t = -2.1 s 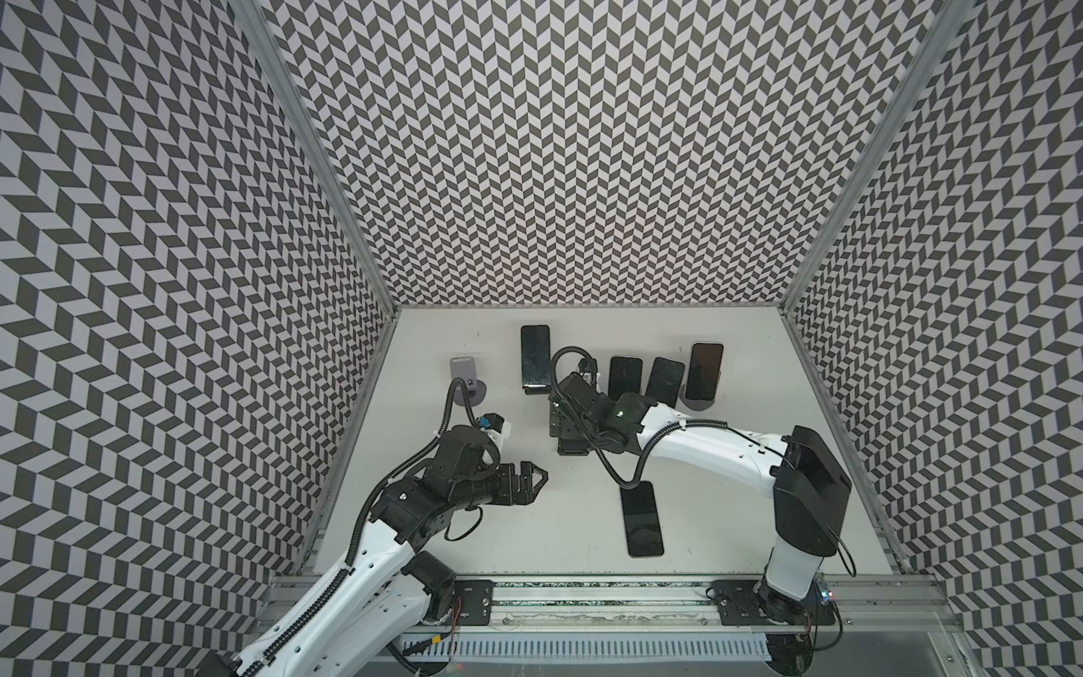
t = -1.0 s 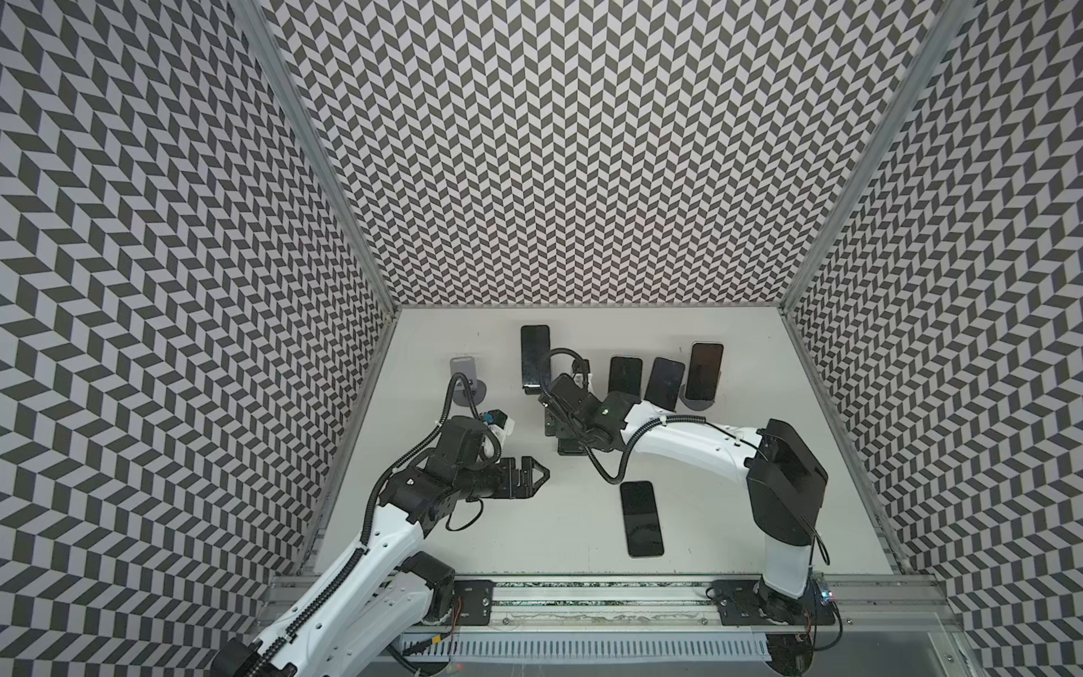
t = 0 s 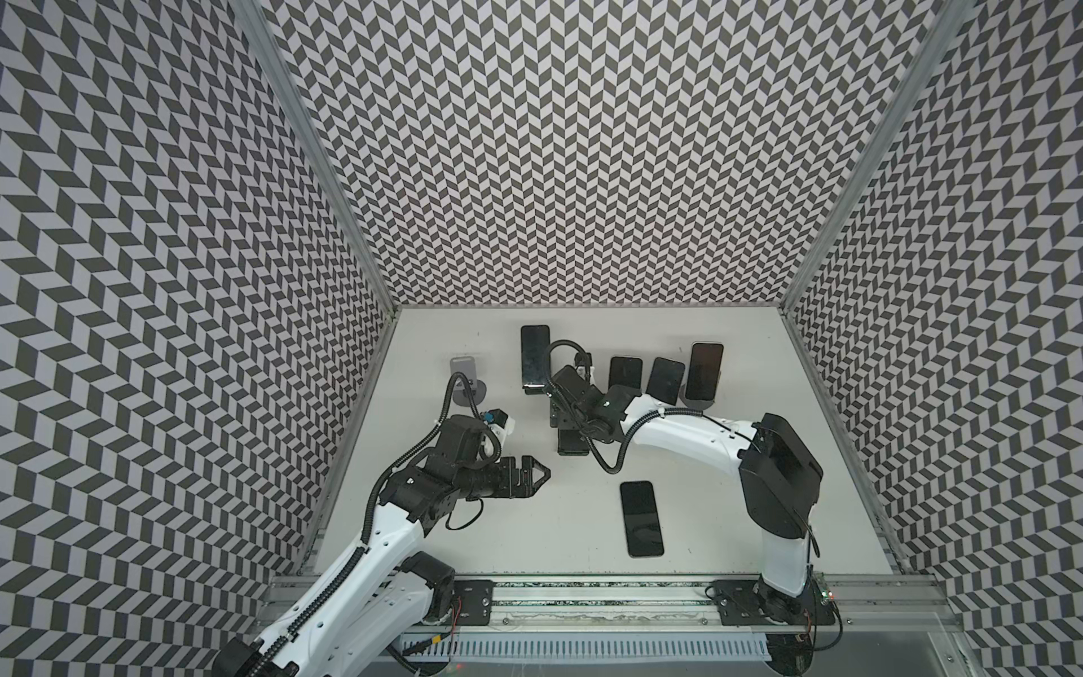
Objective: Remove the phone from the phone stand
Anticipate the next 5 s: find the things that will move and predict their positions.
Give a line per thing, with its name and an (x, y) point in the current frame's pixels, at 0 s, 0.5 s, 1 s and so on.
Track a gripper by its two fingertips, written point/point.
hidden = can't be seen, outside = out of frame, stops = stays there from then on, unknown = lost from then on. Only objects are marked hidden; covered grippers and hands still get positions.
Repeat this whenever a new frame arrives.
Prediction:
black smartphone: (574, 420) (574, 420) (574, 420) (574, 420) (574, 419) (574, 417) (575, 413) (582, 408) (591, 416) (607, 428) (635, 439)
left gripper: (550, 467)/(548, 477) (548, 466)/(546, 476) (547, 465)/(545, 476) (547, 465)/(545, 476) (546, 465)/(544, 475) (545, 464)/(544, 474) (543, 462)/(541, 472) (538, 457)/(536, 467) (533, 454)/(531, 464) (536, 449)/(535, 459) (568, 448)/(566, 458)
right gripper: (552, 421)/(592, 421) (554, 421)/(591, 421) (555, 421)/(591, 421) (555, 420)/(591, 420) (555, 419)/(591, 419) (554, 417)/(591, 417) (555, 413)/(593, 413) (563, 408)/(601, 408) (572, 415)/(609, 415) (591, 423)/(626, 423) (617, 434)/(654, 436)

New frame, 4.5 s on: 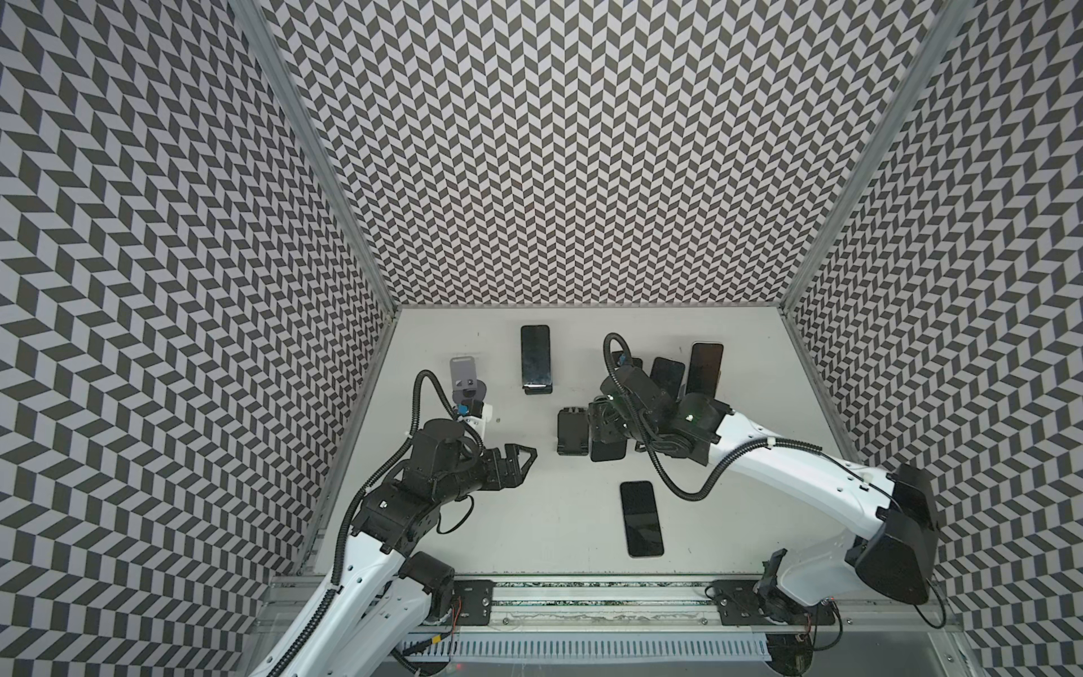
black smartphone: (607, 428) (635, 439) (663, 451) (682, 462) (697, 473) (704, 481) (700, 485) stops
left gripper: (536, 449)/(535, 459) (568, 448)/(566, 458) (600, 447)/(597, 457) (630, 452)/(626, 462) (659, 460)/(655, 471) (675, 468)/(669, 479) (670, 475)/(663, 487) (655, 485)/(648, 497) stops
right gripper: (591, 423)/(626, 423) (617, 434)/(654, 436) (644, 444)/(681, 449) (664, 453)/(701, 458) (678, 460)/(717, 466) (685, 465)/(724, 471) (681, 467)/(719, 471) (677, 468)/(715, 471) stops

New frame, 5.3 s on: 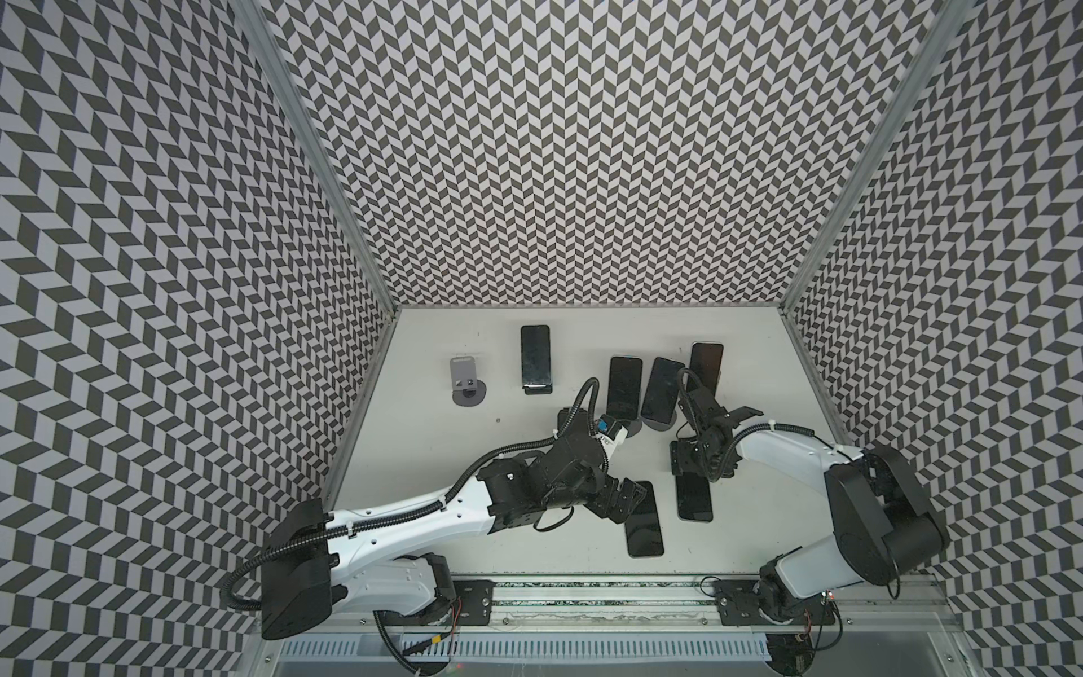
left gripper: (648, 487)/(641, 499) (648, 484)/(641, 496) (645, 469)/(640, 481) (648, 452)/(643, 464) (671, 426)/(666, 440) (654, 402)/(651, 417) (617, 374)/(614, 390) (600, 356)/(597, 375) (594, 344)/(591, 367) (588, 332)/(585, 358) (571, 326)/(569, 354)
right gripper: (672, 465)/(714, 467) (670, 462)/(716, 464) (673, 455)/(713, 456) (672, 446)/(701, 449) (680, 455)/(694, 450) (687, 434)/(694, 424) (685, 408)/(693, 398) (681, 400)/(689, 389) (677, 397)/(684, 387) (672, 395)/(679, 385) (660, 387)/(667, 377)

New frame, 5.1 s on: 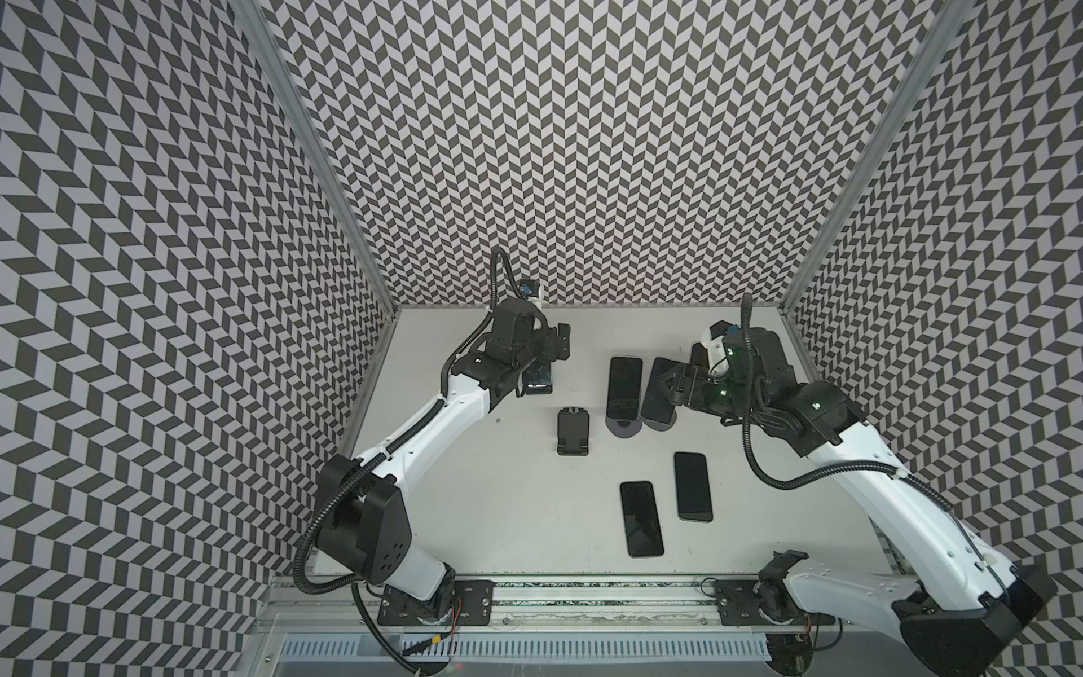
left gripper: (569, 325)/(567, 354) (555, 325)/(553, 354) (550, 328)/(547, 354) (557, 325)/(547, 352) (555, 323)/(540, 346) (557, 325)/(537, 344) (558, 327)/(533, 342) (561, 333)/(528, 342) (562, 341)/(524, 344) (560, 345)/(520, 347) (559, 350)/(520, 350)
right gripper: (658, 386)/(665, 376) (616, 391)/(621, 381) (584, 389)/(587, 379) (569, 369)/(570, 359) (565, 367)/(569, 357) (564, 364)/(567, 356) (570, 356)/(572, 348) (573, 360)/(574, 352) (578, 364)/(579, 356) stops

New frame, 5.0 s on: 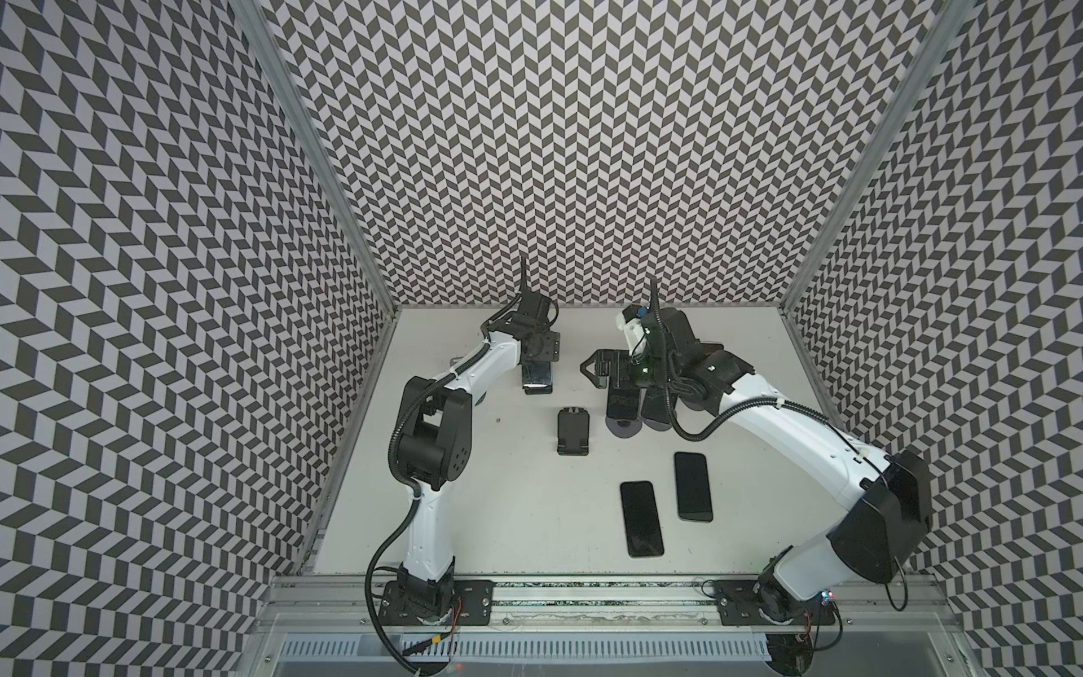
dark glossy smartphone: (536, 357) (536, 357) (536, 357) (536, 357) (536, 357) (537, 357) (538, 356) (537, 353) (530, 354) (520, 359) (501, 382)
left gripper: (558, 350)/(520, 350) (555, 352)/(521, 352) (555, 352)/(521, 352) (555, 352)/(521, 352) (555, 352)/(521, 352) (555, 353)/(521, 353) (556, 353)/(522, 353) (556, 349)/(522, 349) (548, 351)/(514, 351) (539, 357)/(503, 357) (520, 381)/(483, 381)
right gripper: (580, 371)/(582, 362) (581, 372)/(582, 364) (582, 372)/(584, 364) (582, 372)/(584, 364) (582, 372)/(584, 364) (582, 373)/(584, 364) (581, 374)/(583, 365) (579, 375)/(581, 367) (571, 378)/(572, 370) (557, 380)/(559, 372) (519, 371)/(521, 362)

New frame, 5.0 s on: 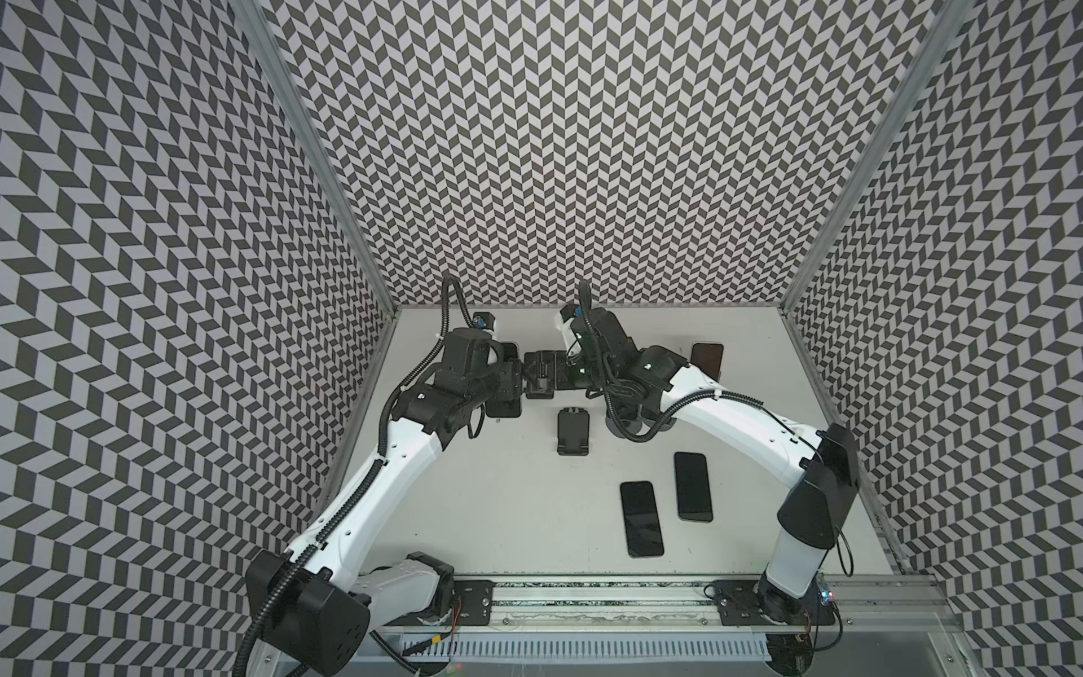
dark glossy smartphone: (503, 381) (486, 403) (477, 421) (479, 430) (481, 438) (476, 455) (470, 461) (468, 462) (471, 464) (470, 460) (469, 455)
left gripper: (521, 379)/(484, 379) (506, 401)/(467, 403) (498, 418)/(459, 421) (500, 425)/(461, 430) (501, 432)/(462, 437) (494, 444)/(457, 450) (487, 446)/(449, 455) (485, 445)/(448, 457) (488, 447)/(450, 459) (487, 443)/(450, 454) (484, 438)/(448, 450)
right gripper: (520, 371)/(521, 362) (513, 372)/(514, 364) (513, 401)/(514, 393) (517, 410)/(519, 401) (521, 416)/(522, 407) (515, 419)/(516, 410) (502, 421)/(503, 411) (496, 418)/(496, 408) (503, 421)/(503, 412) (509, 427)/(510, 419) (511, 430)/(513, 421)

